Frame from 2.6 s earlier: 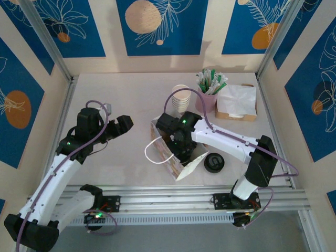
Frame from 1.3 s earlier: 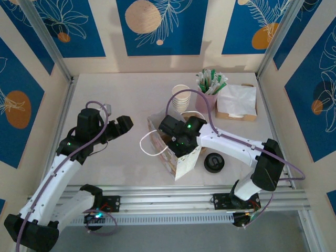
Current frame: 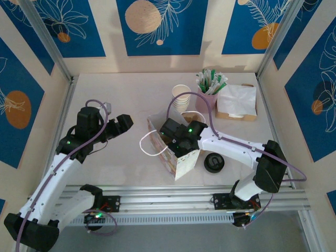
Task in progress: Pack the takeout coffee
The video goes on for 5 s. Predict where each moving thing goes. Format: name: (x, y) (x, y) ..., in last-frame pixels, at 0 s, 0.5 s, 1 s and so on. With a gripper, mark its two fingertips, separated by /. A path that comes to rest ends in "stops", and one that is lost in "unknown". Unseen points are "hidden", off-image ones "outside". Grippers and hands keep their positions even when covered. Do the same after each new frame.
robot's left gripper: (121, 126)/(132, 120) (121, 127)/(132, 121) (120, 129)/(130, 123) (120, 130)/(130, 124) (119, 130)/(130, 124) (116, 133)/(128, 127) (112, 136)/(124, 130) (115, 133)/(126, 128) stops
robot's right gripper: (173, 155)/(184, 149) (172, 154)/(183, 148) (168, 152)/(184, 144) (168, 147)/(188, 138) (173, 131)/(192, 124) (209, 97)/(223, 96) (208, 84)/(214, 84) (206, 74)/(209, 74) (204, 76)/(207, 75) (204, 75)/(207, 74) (205, 73)/(205, 73)

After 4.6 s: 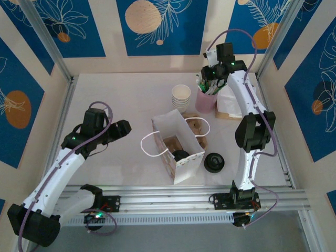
white wrapped straw: (205, 86) (205, 86) (207, 82) (205, 85) (191, 110) (174, 138) (172, 141) (177, 133) (182, 124) (187, 114) (187, 127)
robot's left gripper: (117, 132)/(129, 127) (117, 132)/(129, 127) (116, 133)/(127, 127) (112, 135)/(123, 130) (124, 135)/(134, 131) (132, 136)/(143, 134) (129, 137)/(140, 134) (127, 137)/(138, 135) stops
robot's right gripper: (204, 74)/(207, 73) (205, 71)/(206, 71) (210, 65)/(210, 65) (214, 60)/(214, 60) (208, 97)/(209, 97) (188, 121)/(189, 121) (182, 125)/(182, 125) (212, 105)/(213, 104) (193, 109)/(193, 109) (200, 103)/(200, 102) (199, 105)/(199, 105)

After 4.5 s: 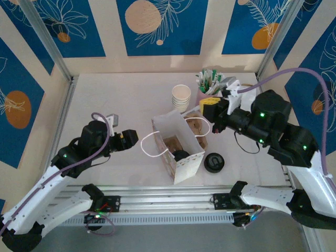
white wrapped straw: (187, 114) (187, 127) (188, 140) (188, 146) (189, 148) stops
robot's right gripper: (200, 103)/(201, 102) (199, 105)/(199, 105) (183, 114)/(189, 110) (230, 93)/(238, 95) (239, 108)/(243, 115) (239, 108)/(241, 116) (238, 110)/(240, 117) (237, 108)/(239, 114) (238, 105)/(240, 112) (239, 104)/(242, 112) (240, 100)/(242, 107)

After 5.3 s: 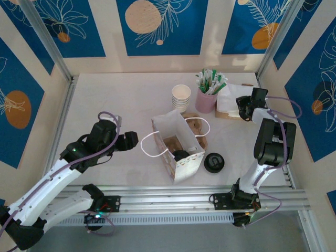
white paper napkin: (237, 99) (237, 98) (237, 95) (208, 108) (177, 133) (169, 131) (170, 128) (167, 121) (170, 134) (174, 145) (175, 145)
robot's left gripper: (122, 138)/(136, 136) (117, 132)/(131, 132) (108, 127)/(122, 132) (125, 117)/(135, 129) (147, 110)/(152, 131) (158, 119)/(161, 140) (162, 123)/(162, 124) (154, 113)/(155, 113) (160, 122)/(160, 123) (170, 138)/(170, 138) (173, 136)/(173, 136)
robot's right gripper: (239, 101)/(241, 109) (241, 100)/(241, 101) (244, 86)/(245, 86) (217, 110)/(217, 110) (189, 129)/(189, 128) (172, 139)/(172, 138) (170, 142)/(170, 141) (176, 147)/(183, 126) (179, 140)/(187, 117) (176, 148)/(178, 122) (177, 142)/(177, 131)

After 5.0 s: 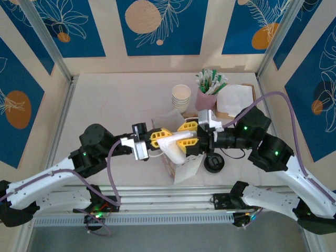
white paper napkin: (175, 145) (174, 139) (171, 124) (175, 128) (171, 131) (173, 137) stops
robot's left gripper: (173, 136)/(173, 136) (163, 123)/(169, 141) (133, 123)/(144, 140) (127, 127)/(138, 138) (126, 129)/(138, 139) (125, 129)/(137, 138) (122, 125)/(137, 136) (104, 116)/(129, 122) (85, 119)/(105, 112) (86, 128)/(106, 123) (89, 127)/(108, 124)
robot's right gripper: (177, 142)/(177, 131) (177, 134)/(177, 133) (176, 120)/(176, 120) (180, 124)/(180, 123) (175, 127)/(176, 126) (170, 130)/(178, 125) (184, 122)/(193, 115) (215, 115)/(233, 110) (236, 116)/(256, 121) (231, 123)/(248, 130) (225, 122)/(243, 126)

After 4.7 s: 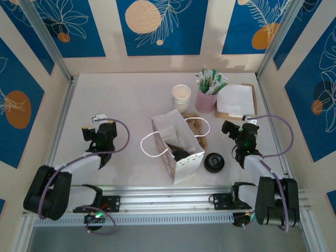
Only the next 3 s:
robot's left gripper: (87, 127)/(107, 122) (91, 124)/(110, 121) (96, 120)/(115, 119) stops
robot's right gripper: (229, 122)/(246, 128) (222, 121)/(240, 124) (216, 119)/(233, 119) (212, 118)/(229, 117) stops

